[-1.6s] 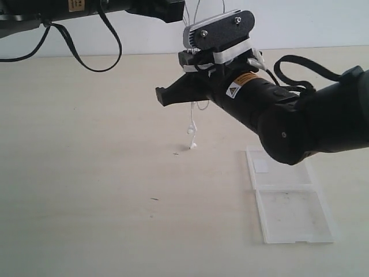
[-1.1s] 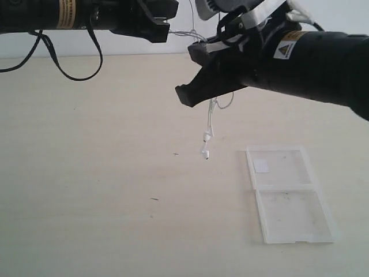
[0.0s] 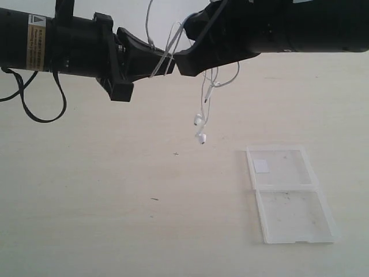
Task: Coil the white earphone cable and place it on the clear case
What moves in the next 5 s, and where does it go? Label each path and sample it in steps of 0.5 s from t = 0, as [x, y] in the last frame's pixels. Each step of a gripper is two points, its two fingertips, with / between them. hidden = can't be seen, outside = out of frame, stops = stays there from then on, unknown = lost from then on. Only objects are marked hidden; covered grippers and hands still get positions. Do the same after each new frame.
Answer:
white earphone cable: [196, 66] [199, 69] [203, 72] [212, 75] [249, 80] [271, 100] [281, 128] [292, 157] [299, 177] [299, 187] [300, 187]
left gripper: [175, 59]/[174, 68] [162, 48]/[161, 57] [149, 37]/[148, 47] [131, 30]/[131, 41] [94, 40]/[96, 53] [65, 55]/[70, 70] [46, 72]/[54, 90] stops
right gripper: [188, 29]/[193, 23] [194, 31]/[199, 25] [200, 33]/[205, 27] [212, 36]/[217, 30] [248, 43]/[253, 38] [274, 67]/[279, 61] [296, 102]/[301, 96] [309, 135]/[313, 130] [312, 158]/[317, 154] [313, 172]/[317, 168] [318, 170]/[323, 166]

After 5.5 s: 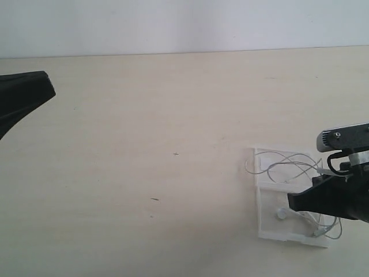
right gripper: [315, 183]/[319, 179] [301, 182]/[306, 179] [288, 179]/[303, 173] [275, 176]/[300, 166] [272, 163]/[298, 157] [284, 156]/[307, 154] outside outside outside outside outside

